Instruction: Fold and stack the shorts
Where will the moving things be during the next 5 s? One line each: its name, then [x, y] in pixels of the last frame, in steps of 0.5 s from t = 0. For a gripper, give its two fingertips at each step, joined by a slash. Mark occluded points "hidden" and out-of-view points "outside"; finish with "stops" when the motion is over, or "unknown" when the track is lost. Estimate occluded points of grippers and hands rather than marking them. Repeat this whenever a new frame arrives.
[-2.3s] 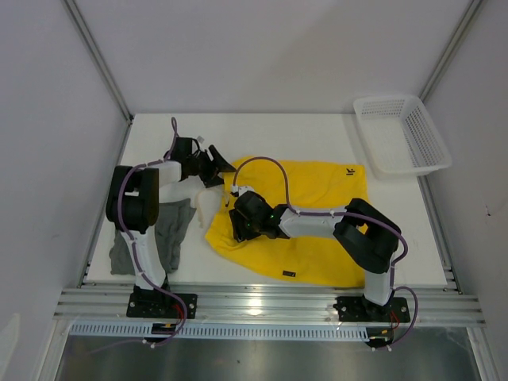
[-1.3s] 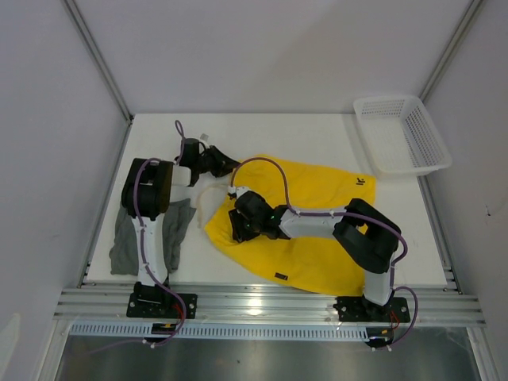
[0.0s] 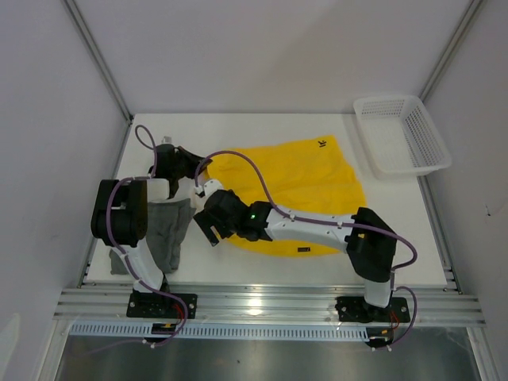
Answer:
yellow shorts: [291, 199] [292, 198] [294, 187] [295, 184] [294, 183] [294, 182] [295, 181] [295, 179] stops
robot's left gripper: [211, 161]/[211, 161] [210, 166]/[210, 166] [208, 168]/[208, 168] [207, 168]/[207, 168] [207, 168]/[207, 168] [207, 172]/[207, 172] [207, 172]/[207, 172] [208, 176]/[208, 176] stops
robot's right gripper: [210, 233]/[230, 218] [223, 230]/[241, 215] [241, 233]/[254, 222] [254, 243]/[266, 232] [233, 236]/[249, 223] [230, 226]/[245, 215] [244, 227]/[256, 216] [268, 238]/[278, 230] [284, 234]/[291, 230] [287, 233]/[287, 233] [284, 236]/[284, 236]

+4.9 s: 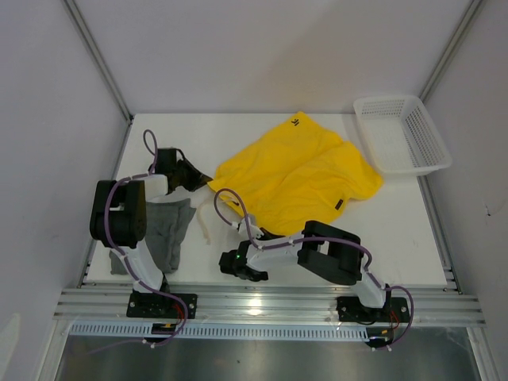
yellow shorts: [296, 177] [296, 177] [296, 177] [295, 177] [290, 174] [284, 172] [282, 171] [281, 170] [278, 180] [272, 202] [271, 202]
robot's left gripper: [210, 179]/[210, 179] [211, 180]/[211, 180] [210, 177]/[210, 177] [207, 179]/[207, 179] [201, 171]/[201, 171] [199, 152]/[199, 152] [196, 147]/[199, 143] [182, 155]/[191, 144] [197, 164]/[208, 154] [189, 187]/[202, 177] [188, 214]/[202, 203]
robot's right gripper: [285, 237]/[285, 237] [288, 238]/[288, 238] [284, 237]/[284, 237] [285, 239]/[285, 239] [270, 228]/[272, 227] [241, 237]/[251, 228] [241, 211]/[248, 207] [262, 194]/[267, 193] [259, 211]/[263, 210] [267, 204]/[281, 204] [316, 228]/[328, 234]

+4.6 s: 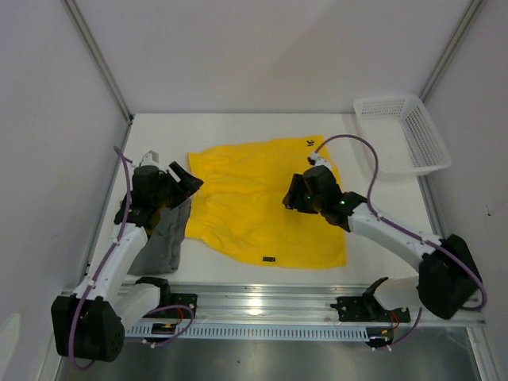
yellow shorts: [271, 202] [271, 202] [271, 202] [271, 202] [271, 201] [271, 198] [272, 198] [274, 196] [272, 197] [270, 190] [267, 181]
robot's left gripper: [186, 193]/[201, 181] [189, 221]/[203, 210] [187, 231]/[201, 220] [188, 234]/[202, 222] [188, 233]/[201, 222] [191, 239]/[203, 228] [193, 243]/[202, 231] [200, 235]/[203, 229] [198, 231]/[198, 231] [195, 218]/[195, 218] [192, 193]/[192, 193]
robot's right gripper: [283, 201]/[297, 204] [320, 234]/[331, 241] [335, 255]/[347, 267] [336, 261]/[345, 273] [340, 260]/[340, 260] [344, 248]/[344, 248] [342, 245]/[342, 245] [342, 243]/[342, 243] [345, 245]/[345, 245] [353, 221]/[353, 221] [352, 183]/[352, 183]

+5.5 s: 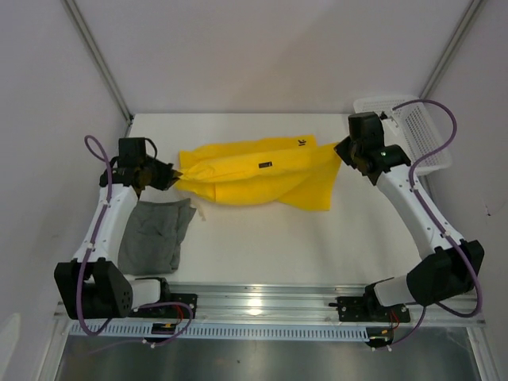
yellow shorts: [264, 172] [259, 167] [256, 156] [254, 148] [250, 143] [248, 145] [248, 145] [248, 145] [248, 145] [254, 159] [284, 186]
robot's left gripper: [180, 175]/[180, 175] [178, 154]/[178, 154] [177, 150]/[177, 150] [176, 144]/[176, 144] [175, 138]/[175, 138] [177, 143]/[177, 134] [169, 132]/[170, 109] [163, 148]/[170, 124] [171, 152]/[181, 130] [174, 154]/[185, 133] [183, 158]/[198, 138]
robot's right gripper: [341, 150]/[341, 150] [328, 133]/[328, 133] [318, 118]/[318, 118] [312, 103]/[312, 103] [304, 100]/[304, 100] [299, 101]/[305, 108] [298, 98]/[308, 107] [308, 126]/[322, 134] [300, 151]/[314, 158] [309, 178]/[309, 178] [338, 221]/[339, 221]

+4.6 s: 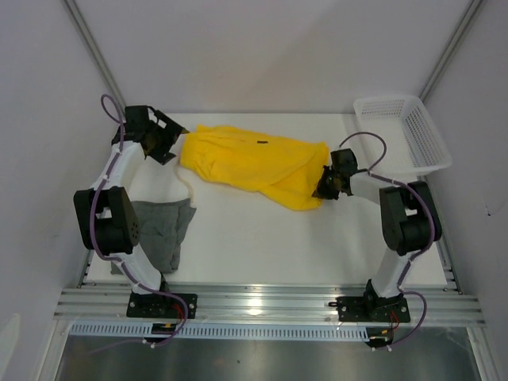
yellow shorts: [257, 164] [285, 189] [286, 195] [286, 195] [286, 195] [286, 195] [286, 195] [286, 195] [289, 194] [292, 193] [287, 188]
robot's left gripper: [176, 154]/[188, 133] [185, 158]/[200, 139] [194, 151]/[211, 138] [203, 155]/[220, 145] [202, 173]/[219, 164] [201, 170]/[218, 162] [203, 170]/[219, 163] [205, 170]/[221, 162] [212, 164]/[222, 159] [223, 161]/[223, 161] [208, 136]/[208, 136]
robot's right gripper: [315, 194]/[315, 194] [331, 228]/[336, 230] [325, 212]/[345, 219] [285, 174]/[303, 174] [312, 208]/[328, 213] [330, 241]/[346, 249] [326, 246]/[334, 251] [328, 246]/[328, 246] [330, 242]/[330, 242] [334, 241]/[334, 241] [338, 241]/[338, 241]

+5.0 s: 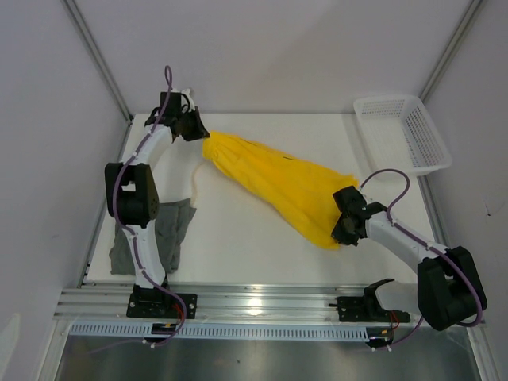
yellow shorts: [287, 187] [283, 190] [283, 190] [283, 190] [284, 189] [285, 185] [287, 183] [291, 185] [300, 188] [304, 195] [304, 195]
robot's left gripper: [208, 136]/[208, 136] [199, 155]/[209, 152] [192, 141]/[206, 137] [214, 139]/[224, 134] [230, 150]/[236, 143] [232, 147]/[240, 140] [221, 135]/[233, 129] [214, 152]/[226, 145] [210, 168]/[223, 160] [210, 197]/[221, 189] [212, 204]/[222, 195]
robot's right gripper: [338, 241]/[338, 241] [338, 237]/[348, 241] [337, 201]/[346, 205] [292, 169]/[292, 169] [259, 152]/[259, 152] [264, 153]/[264, 153] [251, 144]/[253, 145] [235, 177]/[235, 177] [258, 199]/[259, 199] [261, 199]/[263, 199] [242, 170]/[246, 172]

